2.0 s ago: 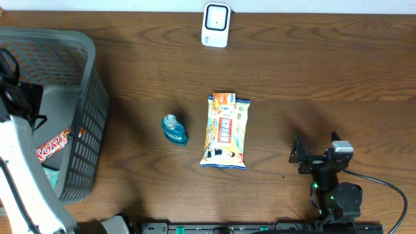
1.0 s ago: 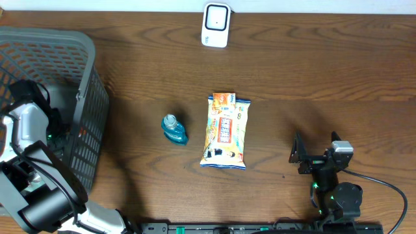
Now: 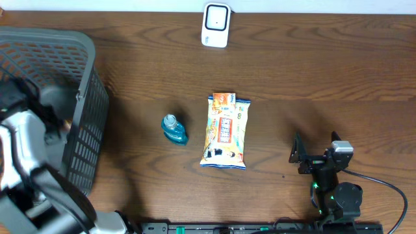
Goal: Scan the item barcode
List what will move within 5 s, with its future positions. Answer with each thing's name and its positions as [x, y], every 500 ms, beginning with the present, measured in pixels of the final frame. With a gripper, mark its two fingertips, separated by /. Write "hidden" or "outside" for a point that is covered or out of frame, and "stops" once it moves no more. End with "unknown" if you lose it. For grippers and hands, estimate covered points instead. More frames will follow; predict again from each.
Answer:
red-orange candy bar: [49, 130] [84, 57] [220, 104] [252, 125] stops
robot's left gripper: [50, 132]/[49, 130] [73, 54]/[73, 53] [242, 95]/[243, 95] [252, 120]/[255, 120] [233, 101]/[252, 101] [73, 76]/[97, 54] [33, 178]/[36, 152] [49, 194]/[51, 174] [47, 185]/[47, 184] [42, 71]/[42, 69] [199, 66]/[201, 65]

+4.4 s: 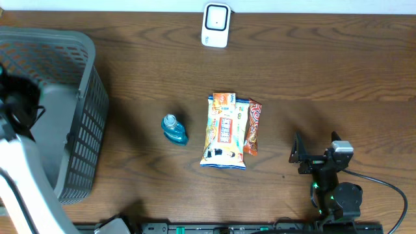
robot's left gripper: [27, 94]/[27, 93] [177, 61]/[179, 61] [208, 105]/[209, 104] [183, 66]/[218, 59] [67, 7]/outside [56, 49]/[119, 46] [64, 93]/[117, 93] [56, 163]/[115, 183] [36, 198]/[105, 221] [20, 199]/[89, 212] [17, 177]/[79, 173]
robot's right gripper: [297, 133]/[331, 133] [297, 133]/[331, 133] [297, 133]/[331, 133] [297, 133]/[331, 133] [297, 133]/[331, 133] [297, 133]/[331, 133] [297, 133]/[331, 133] [297, 133]/[331, 133] [297, 133]/[331, 133] [292, 133]/[319, 133] [268, 151]/[288, 139]

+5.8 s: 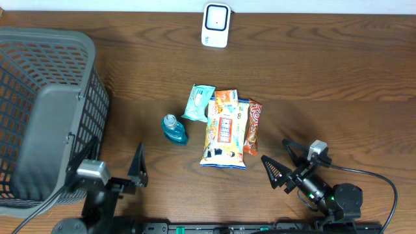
robot's left gripper: [98, 136]/[140, 142] [115, 134]/[150, 137] [123, 145]/[155, 146] stops
robot's right gripper: [264, 156]/[282, 142] [263, 158]/[281, 143] [264, 157]/[282, 142] [264, 155]/[282, 140] [223, 123]/[243, 113] [178, 123]/[202, 106] [158, 123]/[185, 108] [161, 125]/[182, 116] [175, 120]/[183, 117] [257, 107]/[267, 110] [287, 110]/[293, 118]

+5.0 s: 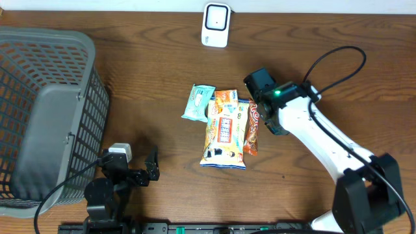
blue mouthwash bottle: hidden hidden [283, 118] hidden [283, 118] [283, 118] [283, 114] [283, 113] [283, 113] [283, 113] [278, 110]
robot's right gripper: [287, 110]/[293, 118] [285, 107]/[293, 121] [271, 98]/[296, 120] [265, 115]/[297, 97] [286, 114]/[310, 90] [279, 119]/[293, 98] [281, 113]/[288, 102] [273, 113]/[290, 96] [282, 102]/[308, 87] [290, 98]/[321, 83] [274, 114]/[298, 102]

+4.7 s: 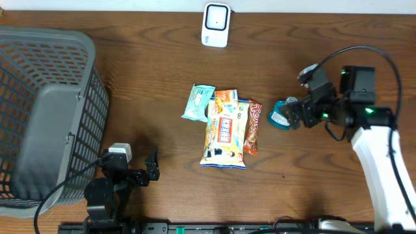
blue mouthwash bottle: [283, 113] [276, 109] [275, 108] [275, 108] [275, 108] [274, 106] [275, 105] [275, 104] [275, 104] [271, 109] [274, 112]
robot's right gripper: [280, 109]/[306, 95] [271, 113]/[294, 102] [272, 113]/[295, 101] [272, 111]/[298, 86] [263, 106]/[284, 86] [258, 104]/[275, 86] [260, 101]/[277, 85] [267, 94]/[274, 87] [268, 90]/[276, 84] [263, 90]/[266, 87] [270, 88]/[276, 85]

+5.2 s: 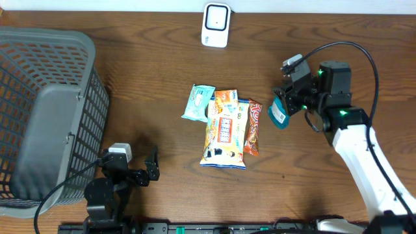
blue mouthwash bottle: [281, 110] [280, 108] [279, 106] [279, 106] [279, 103] [278, 98] [278, 98] [278, 99] [280, 99] stops
robot's right gripper: [274, 87]/[280, 84] [269, 87]/[279, 82] [268, 94]/[296, 80] [270, 100]/[298, 87] [272, 100]/[286, 94] [268, 100]/[291, 91] [270, 92]/[299, 79] [272, 84]/[289, 78] [278, 83]/[284, 81] [276, 81]/[282, 78] [272, 80]/[279, 77]

